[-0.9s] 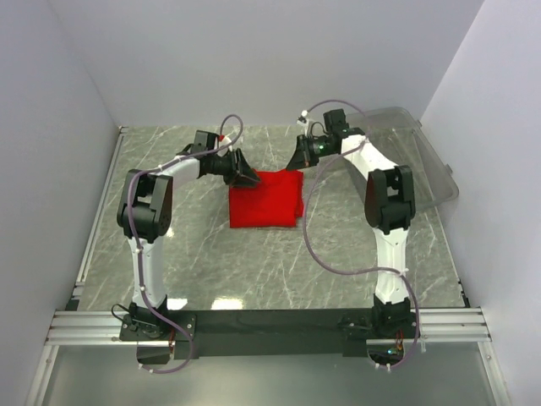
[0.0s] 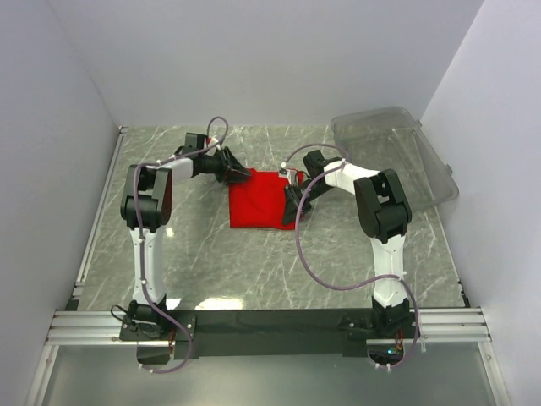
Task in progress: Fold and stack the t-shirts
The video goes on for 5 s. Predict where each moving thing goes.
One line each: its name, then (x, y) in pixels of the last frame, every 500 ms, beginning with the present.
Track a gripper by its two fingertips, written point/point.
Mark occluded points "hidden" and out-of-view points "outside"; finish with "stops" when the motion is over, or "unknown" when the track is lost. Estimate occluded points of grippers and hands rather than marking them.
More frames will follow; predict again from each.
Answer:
folded red t-shirt: (265, 198) (265, 198) (265, 198) (265, 198) (265, 198) (265, 198) (265, 197) (260, 195) (195, 170) (171, 174) (160, 176)
robot's left gripper: (248, 180)/(251, 175) (243, 180)/(247, 174) (227, 163)/(235, 156) (226, 209)/(236, 201) (223, 196)/(236, 188) (230, 208)/(245, 199) (245, 209)/(253, 204) (240, 201)/(240, 201) (178, 176)/(178, 176) (141, 187)/(142, 186) (115, 171)/(127, 159)
robot's right gripper: (282, 224)/(282, 224) (283, 223)/(283, 223) (286, 214)/(286, 214) (301, 193)/(302, 192) (304, 197)/(307, 195) (306, 194)/(312, 190) (307, 195)/(313, 191) (308, 195)/(314, 192) stops

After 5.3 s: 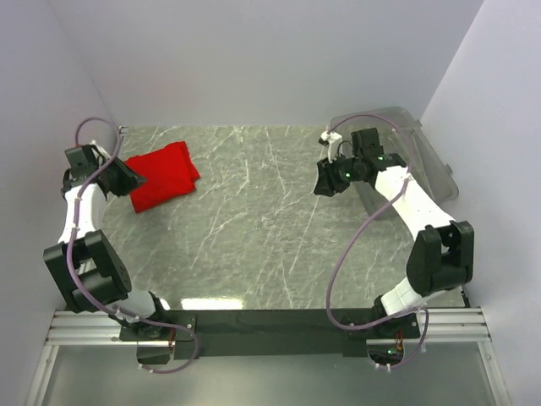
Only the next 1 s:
robot's left gripper: (143, 181)/(145, 179) (150, 173)/(159, 168) (137, 184)/(157, 169)
robot's right gripper: (315, 191)/(321, 187) (340, 176)/(351, 169) (359, 176)/(385, 171)

